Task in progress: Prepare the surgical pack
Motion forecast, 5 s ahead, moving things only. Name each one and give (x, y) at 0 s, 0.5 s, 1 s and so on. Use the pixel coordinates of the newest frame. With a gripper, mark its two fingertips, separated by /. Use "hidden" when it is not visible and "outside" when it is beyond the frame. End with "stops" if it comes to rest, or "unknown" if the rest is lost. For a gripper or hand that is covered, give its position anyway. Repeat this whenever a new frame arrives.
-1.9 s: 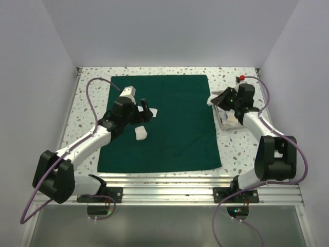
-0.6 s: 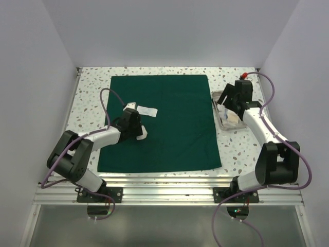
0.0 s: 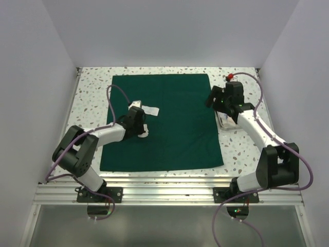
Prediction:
white gauze pad: (143, 131) (150, 126) (155, 123) (159, 120) (179, 112) (211, 103) (224, 104) (225, 103) (225, 103) hidden hidden
flat white packet: (149, 110) (149, 110) (149, 110) (149, 110) (149, 110) (149, 110) (149, 110) (150, 110) (151, 109) (154, 112) (153, 118)
robot's left gripper: (142, 129)/(142, 129) (149, 120)/(149, 120) (155, 119)/(155, 119) (156, 119)/(157, 119) (151, 120)/(158, 119) (146, 119)/(155, 118) (140, 110)/(150, 109) (134, 109)/(145, 107) (138, 110)/(144, 109) (142, 110)/(142, 110) (150, 109)/(150, 109)
robot's right gripper: (205, 103)/(217, 107) (171, 117)/(181, 117) (159, 121)/(167, 122) (161, 121)/(161, 121) (179, 110)/(179, 110) (219, 101)/(219, 101) (225, 99)/(233, 107) (223, 95)/(233, 102) (222, 96)/(232, 103) (218, 98)/(227, 104) (182, 103)/(192, 104)

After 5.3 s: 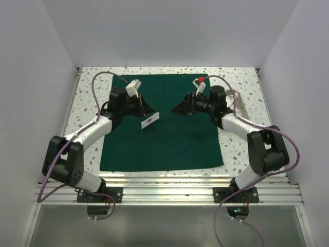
flat white packet: (150, 120) (152, 124) (153, 124) (154, 124) (169, 113) (203, 100) (223, 105) (223, 111) (223, 109) (224, 105) (230, 105)
robot's left gripper: (154, 110)/(154, 110) (149, 112)/(153, 112) (141, 122)/(146, 121) (143, 123)/(147, 123) (140, 123)/(148, 122) (135, 121)/(144, 120) (135, 123)/(144, 121) stops
robot's right gripper: (172, 111)/(179, 108) (163, 117)/(171, 115) (160, 118)/(167, 119) (161, 121)/(164, 122) (164, 124)/(164, 124) (217, 94)/(217, 94) (230, 107)/(232, 109) (236, 109)/(242, 116) (219, 112)/(219, 112) (221, 114)/(221, 114) (226, 104)/(227, 104)

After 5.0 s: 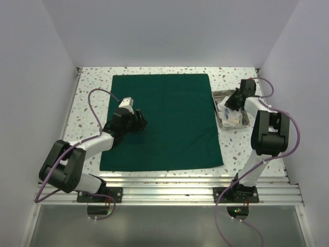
white gauze pad: (223, 108) (223, 108) (222, 107) (222, 107) (221, 109) (211, 105) (190, 115) (178, 132) (176, 141) stops
white gauze pad: (225, 103) (225, 103) (225, 103) (224, 103) (223, 104) (212, 100) (188, 111) (173, 129) (171, 141) stops
flat white packet: (230, 105) (230, 107) (230, 106) (229, 106) (229, 108) (222, 104) (200, 110) (186, 122) (179, 131) stops
steel instrument tray: (231, 110) (231, 110) (231, 110) (229, 109) (230, 112) (220, 106) (197, 112) (184, 124) (181, 132) stops
robot's left gripper: (137, 123)/(147, 122) (138, 124)/(148, 123) (139, 124)/(149, 123) (139, 124)/(148, 123) (138, 124)/(147, 123) (133, 123)/(143, 122) (130, 124)/(140, 122) (130, 129)/(140, 127) (124, 140)/(134, 135) (113, 154)/(126, 144) (111, 162)/(123, 152)
robot's right gripper: (226, 105)/(226, 105) (235, 102)/(245, 112) (238, 122)/(243, 131) (236, 125)/(238, 131) (239, 130)/(239, 130) (238, 121)/(238, 121) (215, 117)/(215, 117) (203, 120)/(203, 120) (196, 115)/(204, 112) (205, 97)/(212, 98) (206, 97)/(213, 98)

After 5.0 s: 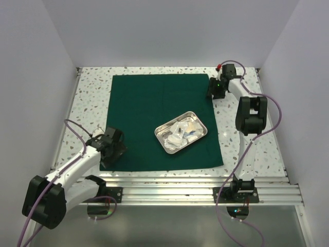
white gauze pad: (176, 141) (176, 141) (173, 140) (168, 139) (162, 139) (160, 138) (160, 138) (160, 138) (161, 141) (162, 143) (162, 146)
white gauze pad: (171, 141) (171, 141) (169, 140) (164, 139) (158, 137) (156, 136) (156, 136) (156, 136) (157, 139) (157, 142) (158, 145)
flat white packet: (179, 131) (179, 131) (178, 130) (176, 131) (173, 132) (173, 132) (173, 132) (173, 132) (172, 133) (172, 135) (171, 136)
steel instrument tray: (181, 132) (181, 132) (179, 132) (176, 133) (171, 134) (170, 134) (170, 134) (170, 134) (170, 135) (171, 136) (171, 137)
green surgical drape: (161, 123) (161, 123) (161, 121) (165, 120) (169, 120) stops
robot's left gripper: (111, 162)/(123, 152) (111, 164)/(122, 155) (119, 151)/(120, 150) (113, 129)/(113, 129) (113, 118)/(115, 117) (105, 108)/(120, 101) (109, 124)/(123, 117) (106, 121)/(120, 113) (105, 121)/(119, 113) (104, 121)/(117, 113) (100, 126)/(113, 115)
robot's right gripper: (206, 97)/(213, 98) (206, 97)/(209, 97) (207, 97)/(207, 97) (217, 111)/(217, 111) (225, 118)/(229, 121) (220, 109)/(226, 112) (193, 123)/(201, 124) (191, 133)/(197, 133) (192, 133)/(192, 133) (190, 131)/(193, 130) (214, 115)/(221, 118)

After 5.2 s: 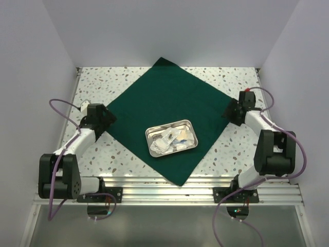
white gauze pad: (162, 147) (162, 147) (162, 147) (158, 146) (156, 145) (157, 146) (157, 146) (157, 146) (157, 146) (155, 137) (158, 131)
white gauze pad: (158, 146) (158, 146) (158, 146) (153, 144) (152, 144) (153, 145) (153, 145) (153, 145) (153, 145) (151, 136) (155, 129)
flat white packet: (171, 136) (171, 136) (171, 136) (167, 135) (166, 135) (167, 136) (167, 136) (167, 136) (167, 135) (166, 128) (170, 122)
steel instrument tray: (171, 138) (171, 138) (171, 138) (167, 138) (166, 138) (167, 138) (167, 138) (167, 138) (167, 138) (166, 130) (169, 125)
robot's left gripper: (101, 129)/(113, 118) (106, 138)/(116, 126) (110, 132)/(114, 126) (109, 125)/(109, 125) (107, 123)/(107, 122) (94, 129)/(105, 118) (107, 124)/(121, 116) (116, 129)/(128, 123) stops
robot's right gripper: (222, 116)/(230, 121) (225, 118)/(230, 123) (226, 118)/(227, 119) (226, 121)/(226, 121) (226, 126)/(226, 126) (226, 119)/(234, 127) (194, 117)/(201, 117) (186, 130)/(191, 129) (188, 131)/(188, 131) (186, 124)/(187, 124) (189, 121)/(196, 122)

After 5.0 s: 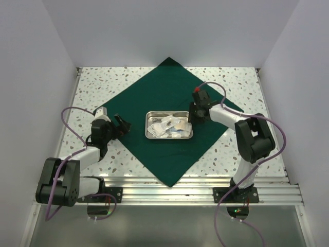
green surgical drape: (169, 119) (169, 119) (169, 119) (169, 119) (169, 119) (169, 114) (169, 111) (169, 108) stops
robot's left gripper: (117, 130)/(130, 124) (116, 128)/(129, 123) (117, 128)/(130, 123) (118, 128)/(130, 123) (118, 128)/(130, 123) (118, 127)/(131, 123) (118, 128)/(131, 123) (122, 127)/(134, 123) (129, 119)/(142, 115) (133, 121)/(147, 117) (134, 122)/(147, 119)
robot's right gripper: (189, 121)/(194, 122) (192, 121)/(201, 120) (174, 173)/(181, 164) (169, 189)/(173, 181) (169, 179)/(169, 179) (168, 143)/(168, 143) (169, 123)/(169, 123) (168, 109)/(168, 109) (168, 105)/(168, 105) (168, 103)/(169, 102) (167, 104)/(172, 100)

